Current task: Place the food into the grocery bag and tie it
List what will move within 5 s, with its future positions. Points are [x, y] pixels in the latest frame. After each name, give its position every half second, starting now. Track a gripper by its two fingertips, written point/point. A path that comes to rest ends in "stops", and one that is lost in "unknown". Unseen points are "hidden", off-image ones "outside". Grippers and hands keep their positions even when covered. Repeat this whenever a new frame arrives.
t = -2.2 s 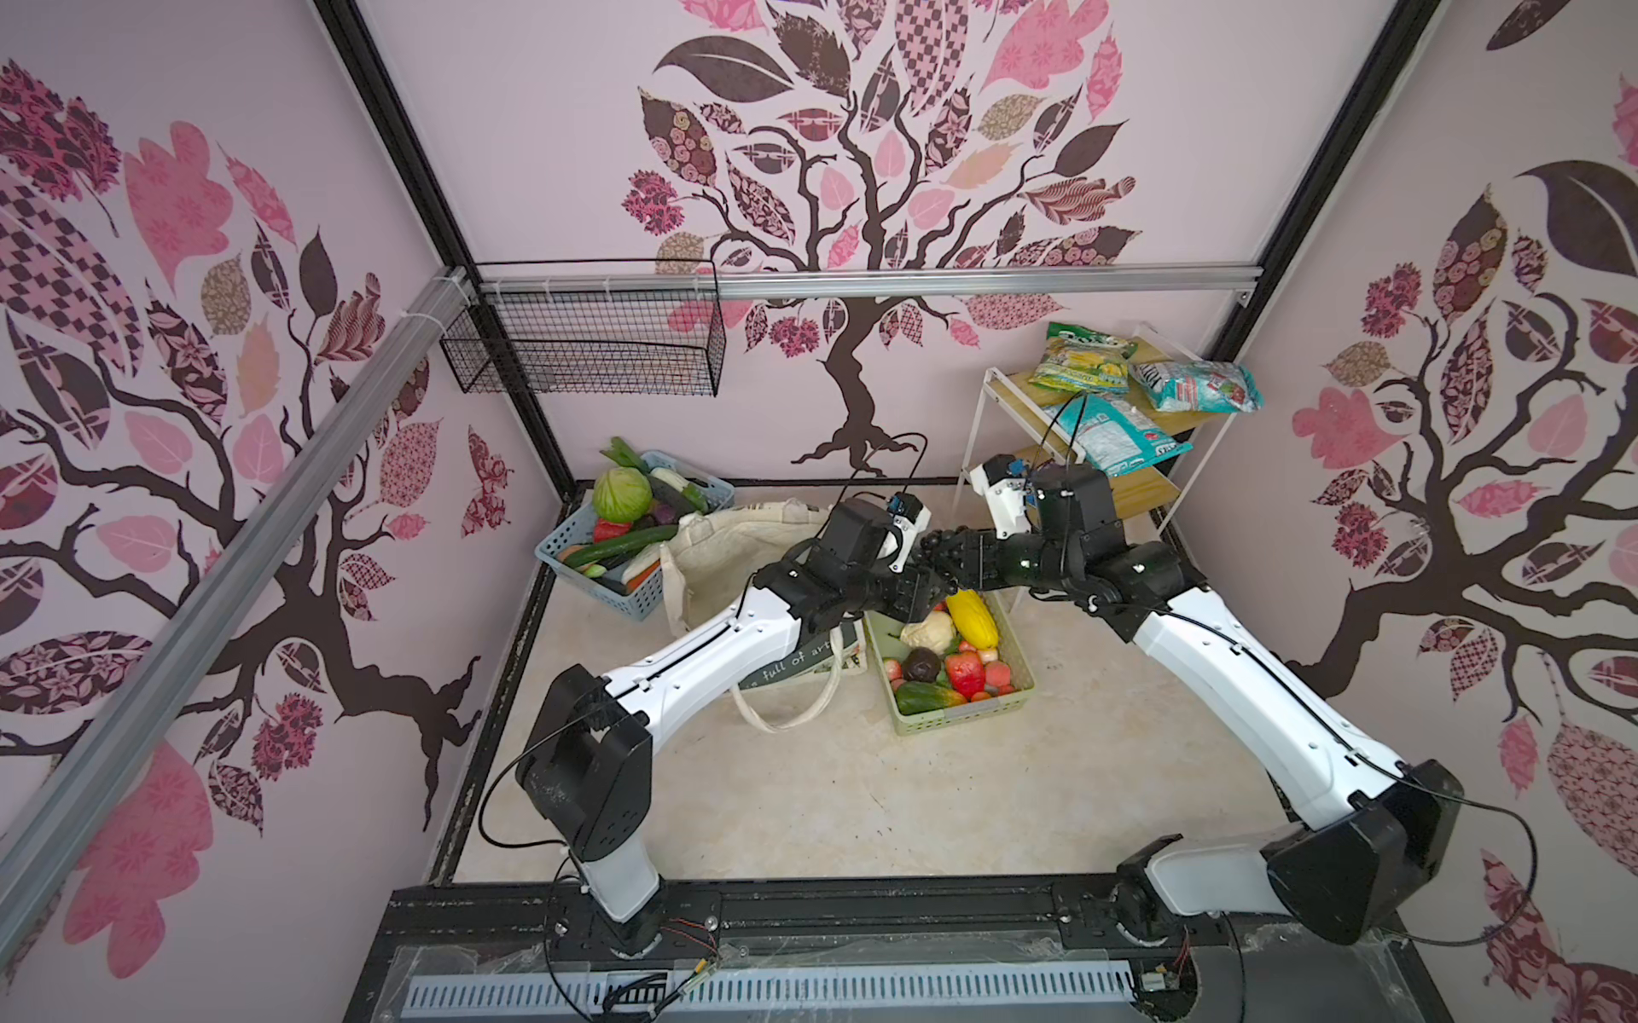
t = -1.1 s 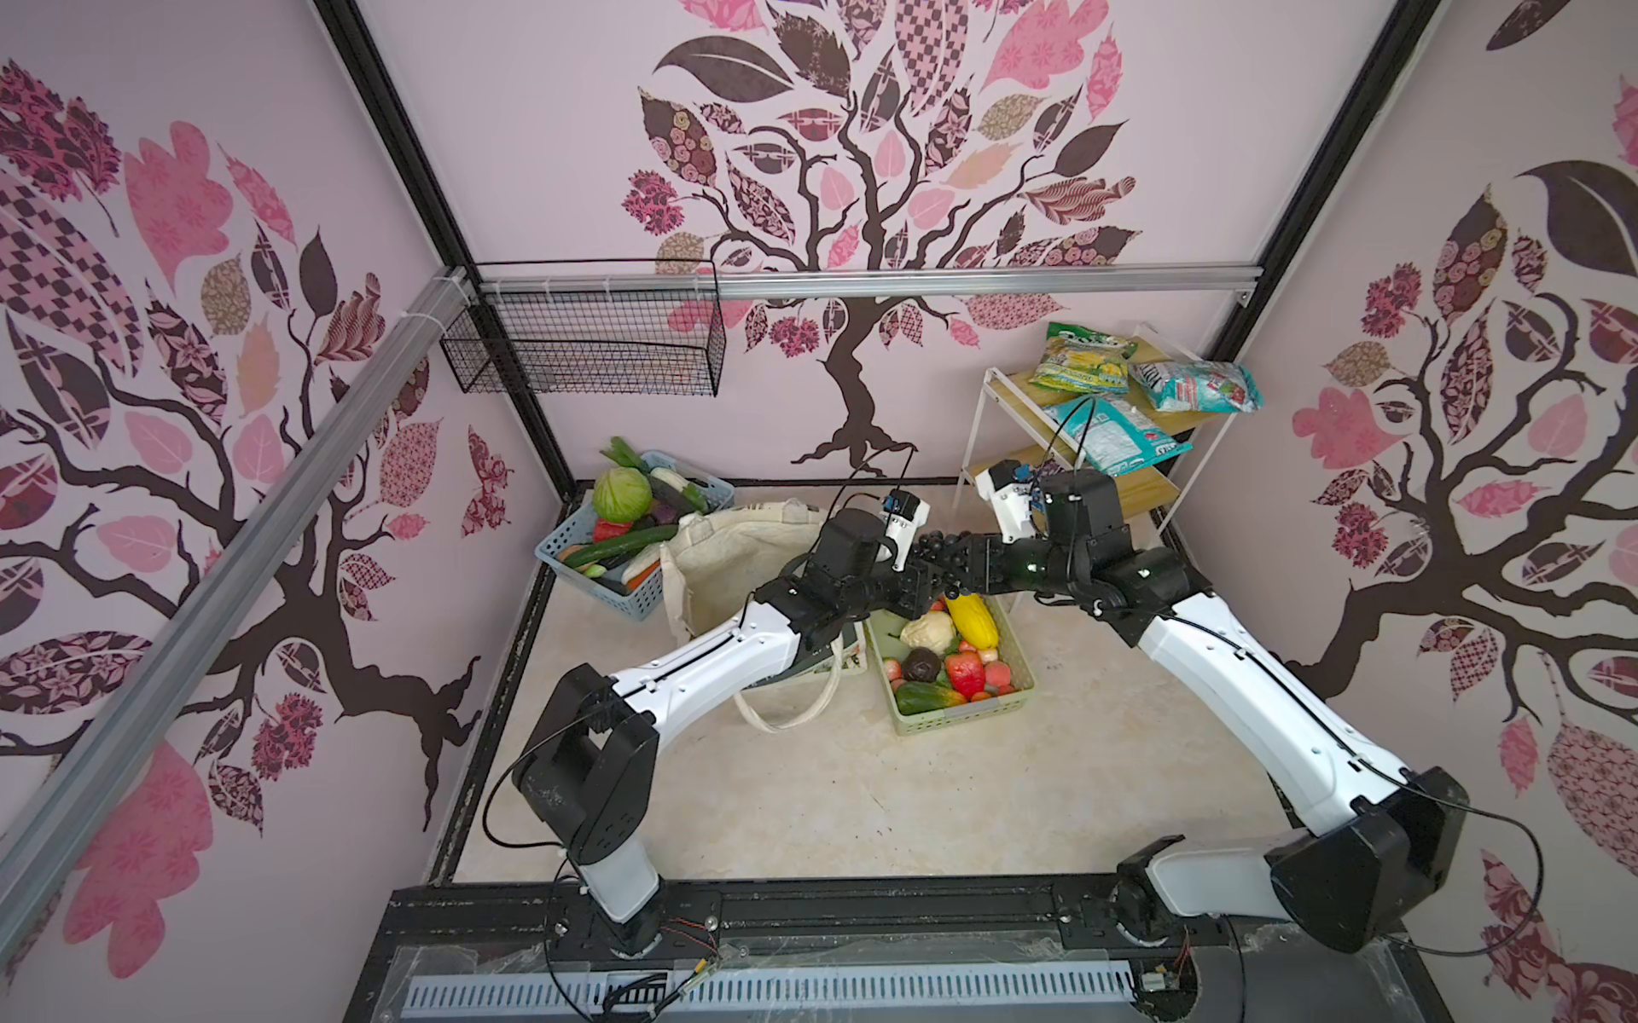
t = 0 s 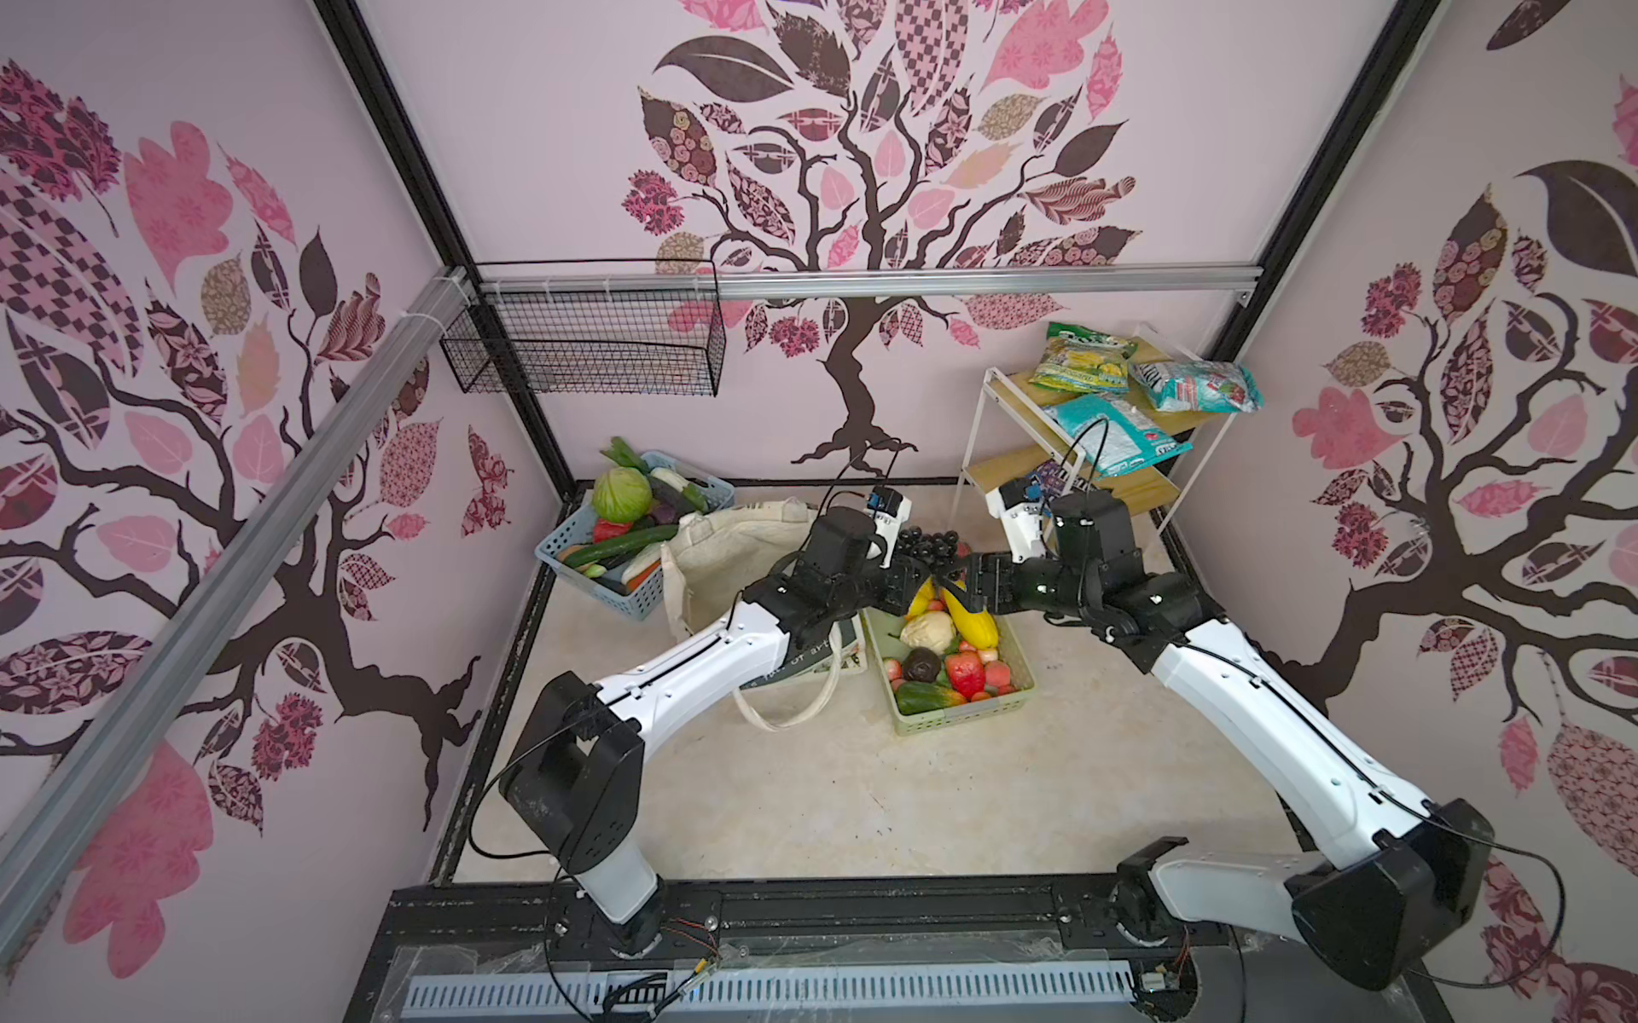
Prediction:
bunch of dark grapes: [929, 550] [897, 519] [855, 494] [818, 489] [789, 508] [768, 532] [762, 552] [758, 569] [755, 587] [752, 607] [752, 621]
robot's left gripper: [910, 560]/[925, 565] [885, 526]/[902, 530] [833, 499]/[851, 502] [800, 501]/[818, 503] [765, 525]/[784, 525] [744, 552]/[763, 551] [742, 575]/[760, 573] [738, 594]/[756, 592] [729, 609]/[747, 608] [729, 624]/[746, 623] [729, 639]/[747, 637]

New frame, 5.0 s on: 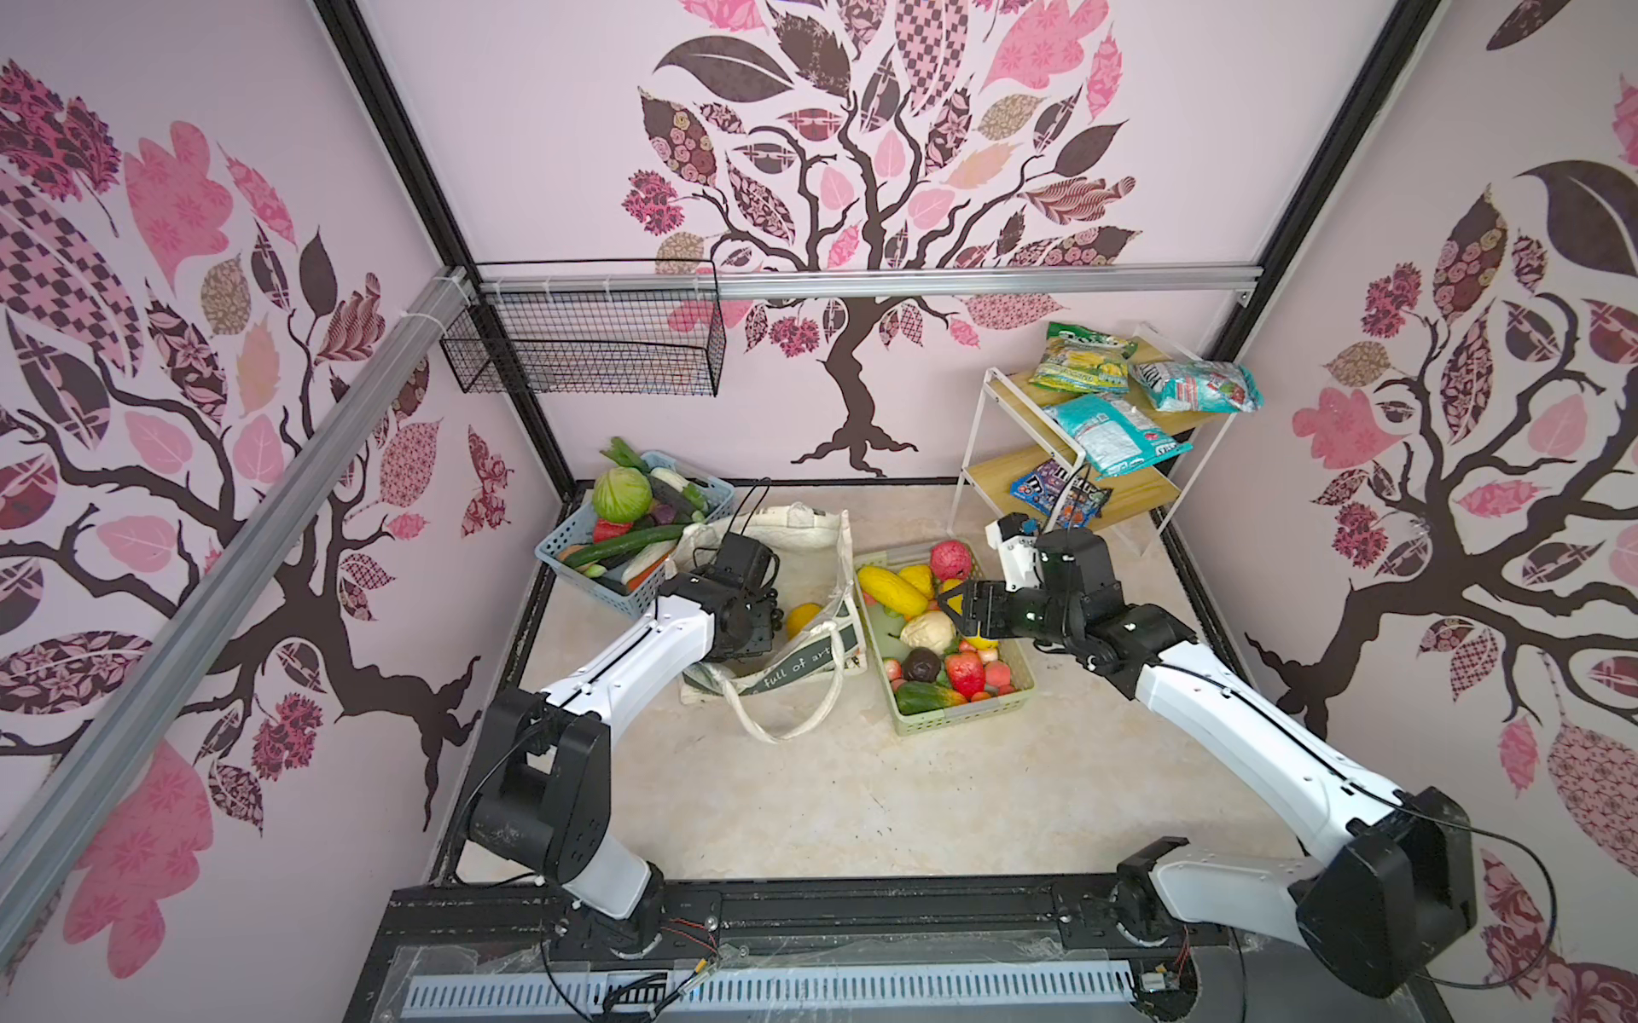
robot's left gripper: [729, 638]/[747, 636] [731, 647]/[749, 646] [728, 655]/[756, 653] [724, 635]/[766, 631] [732, 597]/[777, 592] [772, 570]/[813, 575] [804, 584]/[842, 600] [812, 602]/[836, 613] [814, 592]/[820, 593] [799, 566]/[804, 565] [803, 549]/[808, 548]

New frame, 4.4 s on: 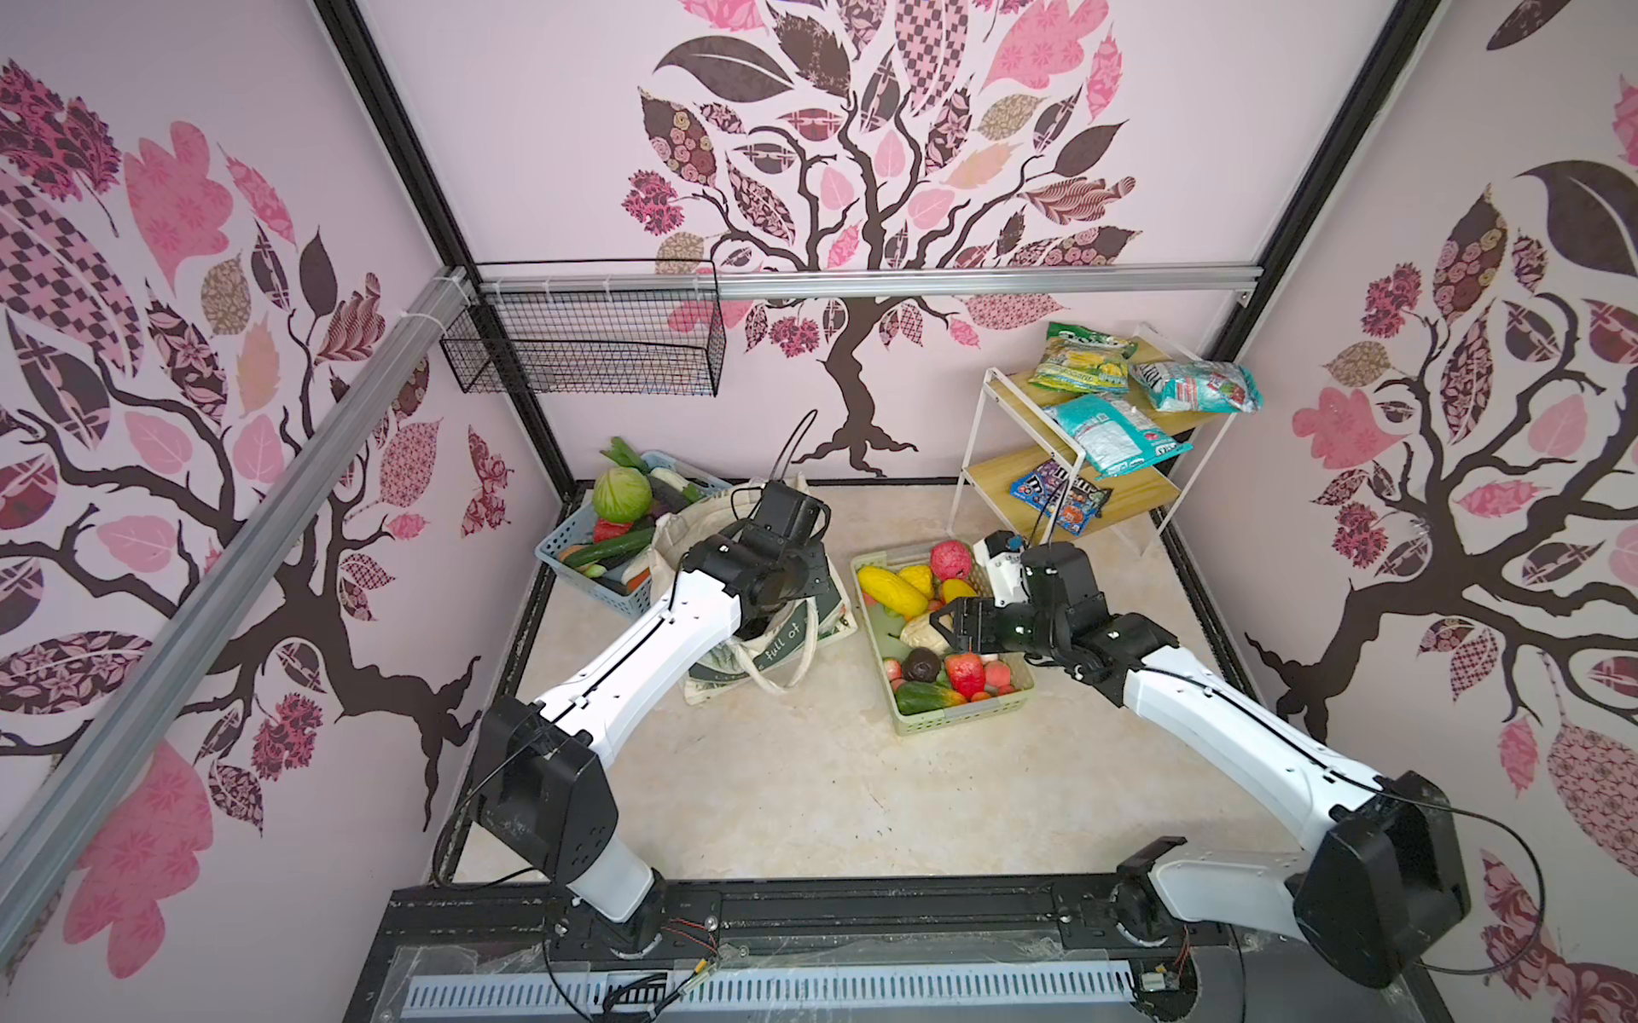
long yellow fruit: [893, 591] [893, 591] [893, 591] [893, 591] [893, 591] [893, 591] [889, 591] [884, 593] [889, 586] [922, 603] [956, 645]
robot's left gripper: [799, 568]/[805, 567] [803, 553]/[808, 552] [792, 547]/[823, 541] [765, 533]/[812, 527] [754, 541]/[803, 538] [753, 549]/[802, 546] [754, 549]/[802, 547] [756, 551]/[804, 548] stops
robot's right gripper: [930, 619]/[965, 618] [923, 624]/[959, 622] [910, 636]/[949, 631] [909, 619]/[951, 610] [904, 626]/[945, 608] [889, 606]/[929, 584] [882, 602]/[912, 585] [881, 604]/[902, 592] [882, 604]/[905, 596] [918, 613]/[945, 605] [959, 670]/[989, 664]

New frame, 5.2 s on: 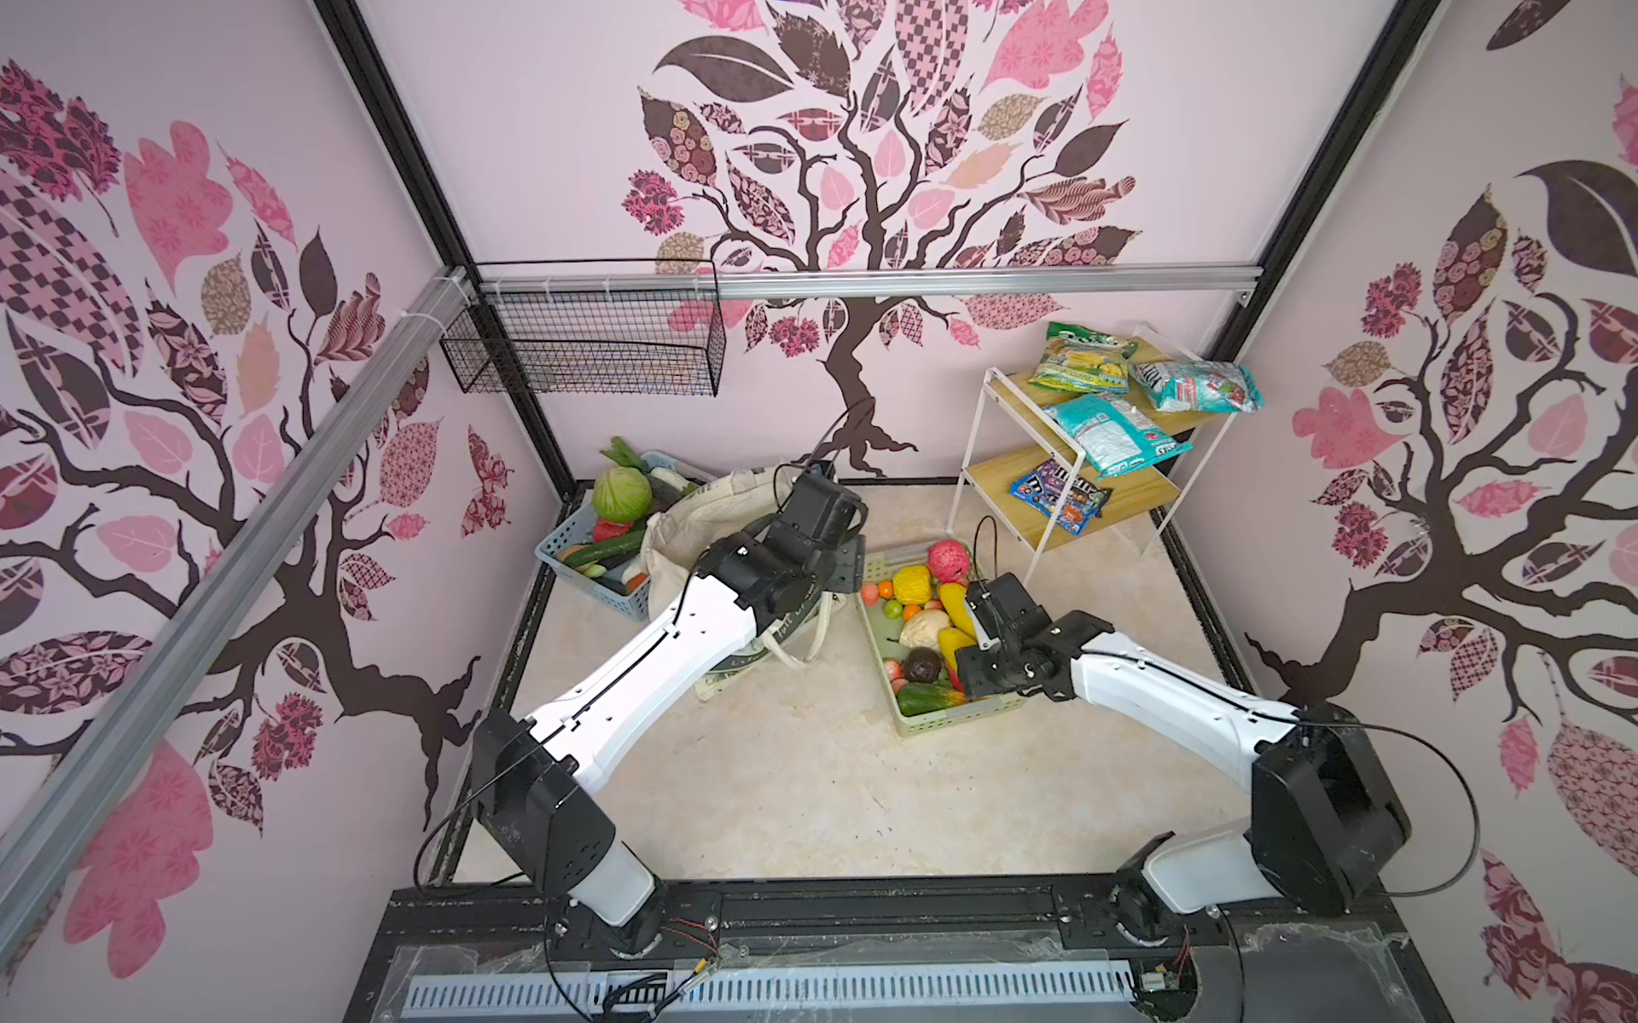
robot's left gripper: [800, 543]/[849, 549] [861, 572]/[897, 580] [882, 591]/[903, 596] [874, 591]/[891, 595] [878, 604]/[896, 608] [870, 597]/[890, 603] [864, 602]/[886, 611] [870, 604]/[887, 611] [876, 575]/[895, 580] [869, 539]/[890, 543] [808, 508]/[832, 511]
robot's right gripper: [959, 676]/[995, 669] [970, 641]/[1016, 640] [968, 632]/[1014, 632] [967, 628]/[1013, 629] [965, 630]/[1010, 631] [966, 629]/[1010, 630] stops

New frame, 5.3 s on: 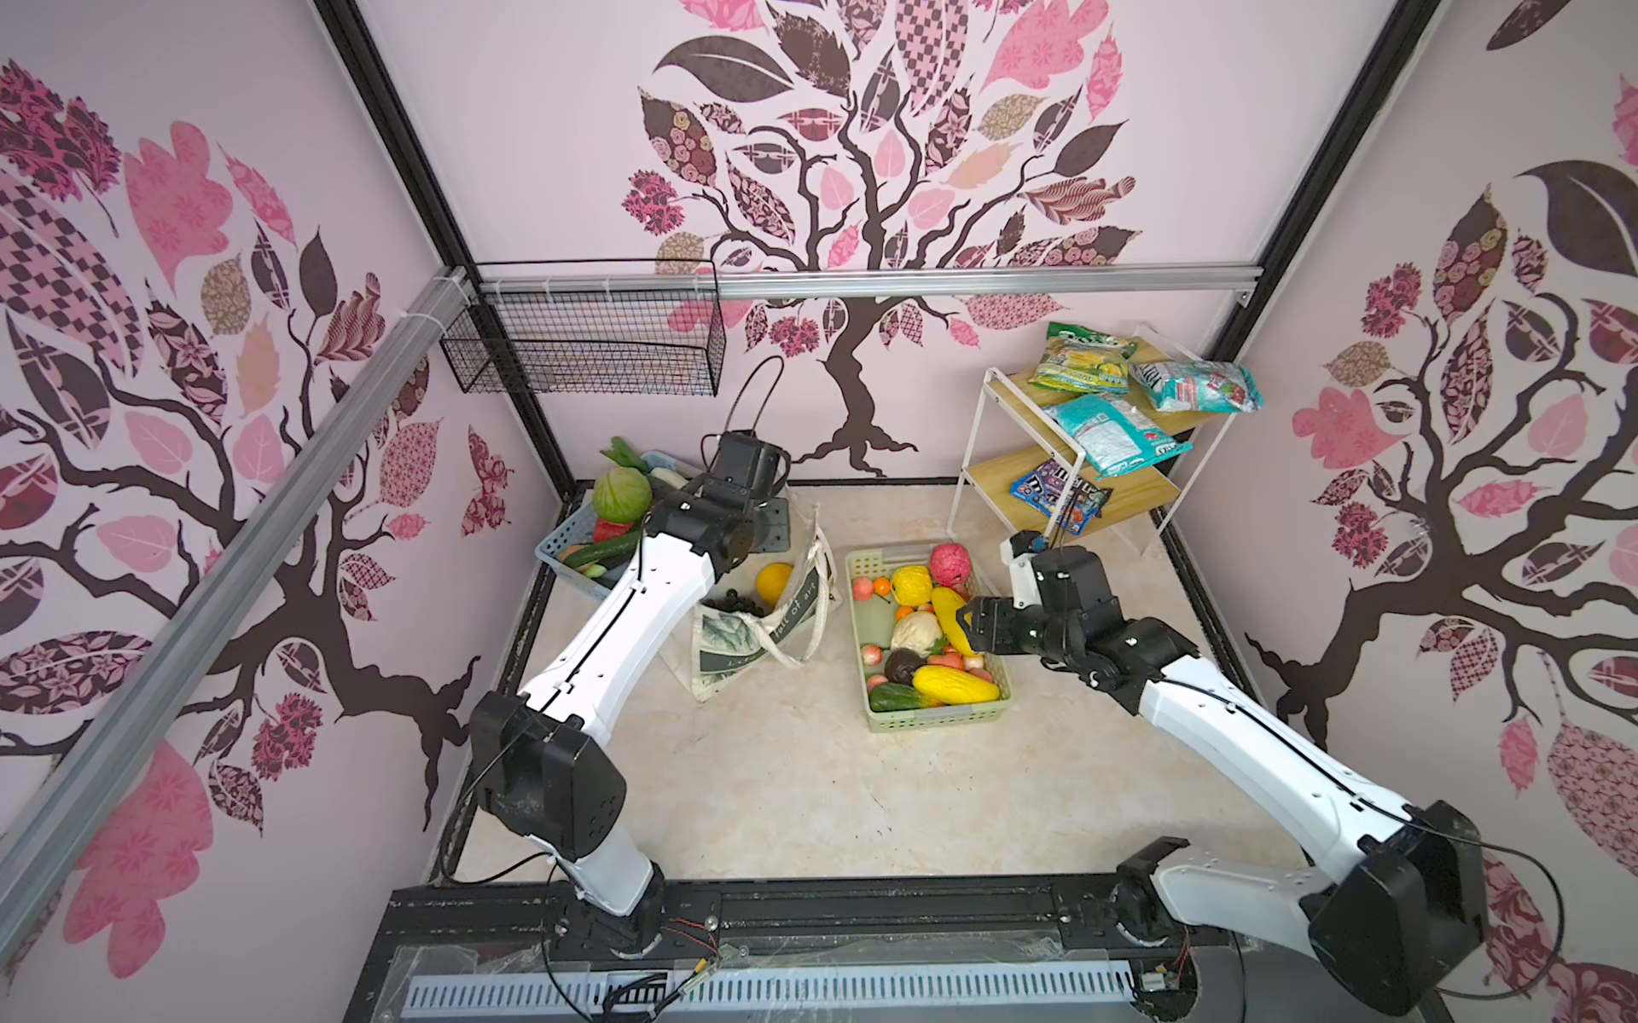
robot's left gripper: [744, 520]/[768, 519] [712, 557]/[735, 555] [716, 561]/[747, 556] [794, 526]/[834, 530] [815, 586]/[852, 589] [800, 585]/[839, 586] stops
robot's right gripper: [956, 616]/[999, 616] [950, 617]/[992, 616] [947, 617]/[990, 616] [933, 640]/[974, 639] [914, 645]/[953, 644] [881, 630]/[920, 629] [875, 624]/[915, 623] [926, 596]/[973, 594] [924, 626]/[965, 617] [930, 623]/[960, 614] [895, 609]/[925, 604]

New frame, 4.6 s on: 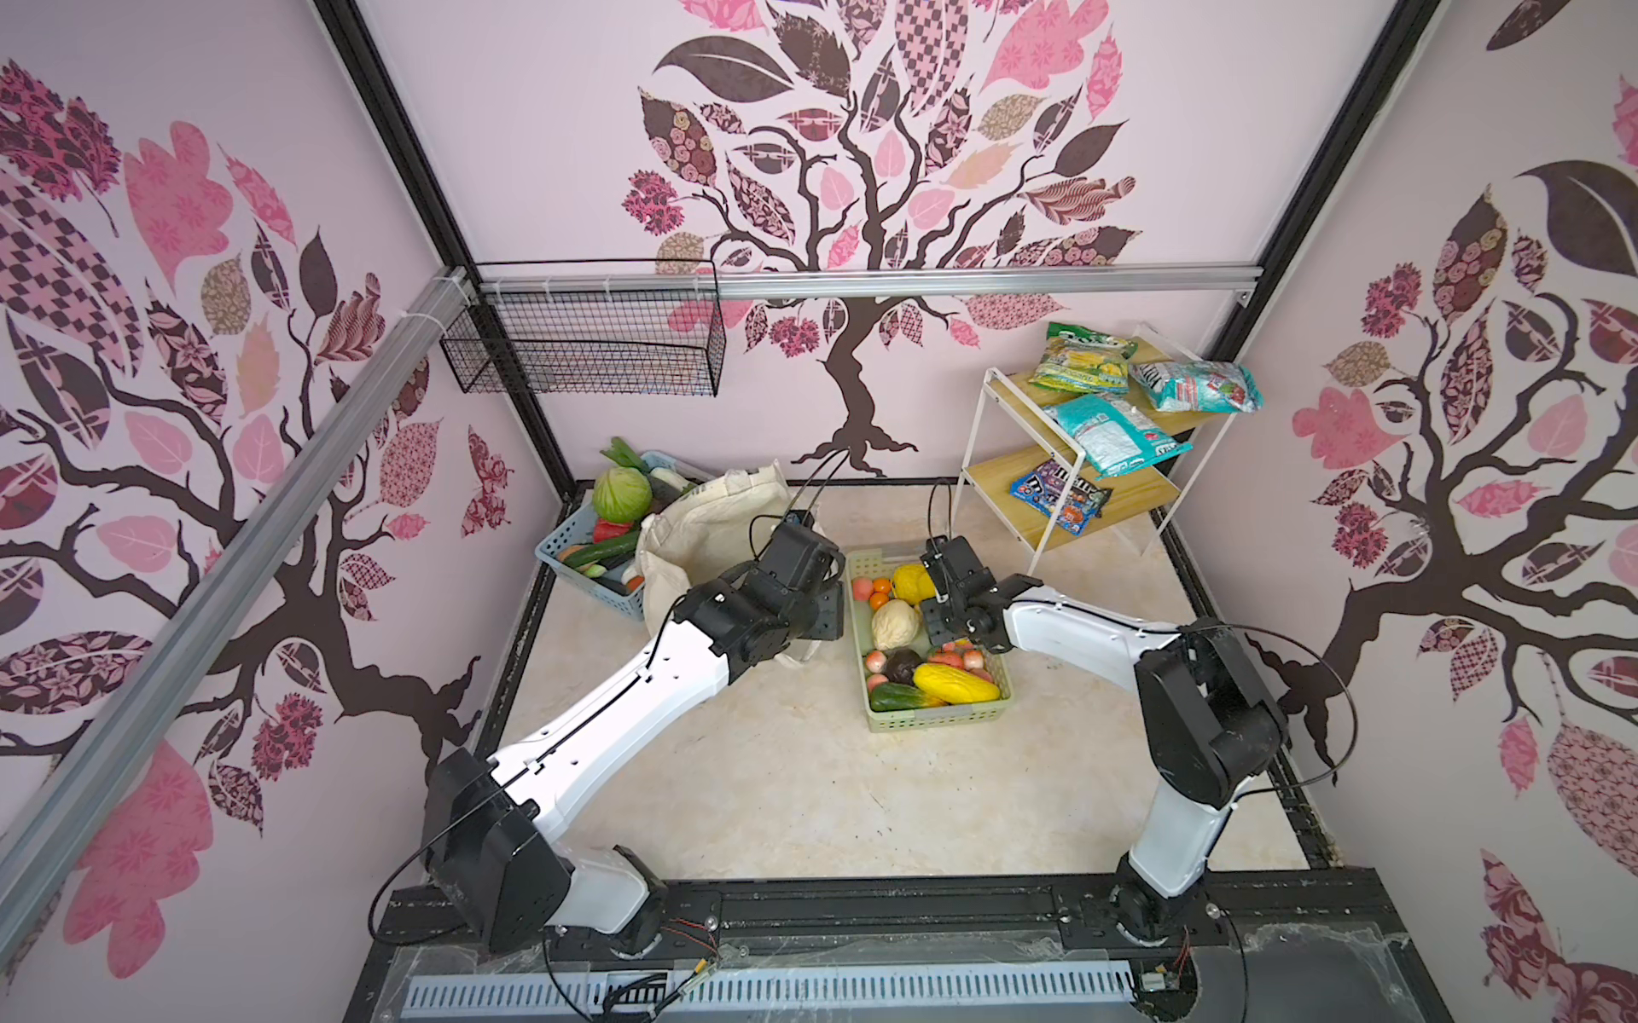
robot's right gripper: [929, 619]/[959, 610] [885, 618]/[914, 615] [871, 629]/[907, 628] [934, 599]/[959, 600] [938, 621]/[961, 619] [928, 626]/[952, 622] [924, 629]/[947, 625] [926, 622]/[949, 618] [921, 612]/[950, 608] [921, 639]/[948, 634] [924, 638]/[947, 633]

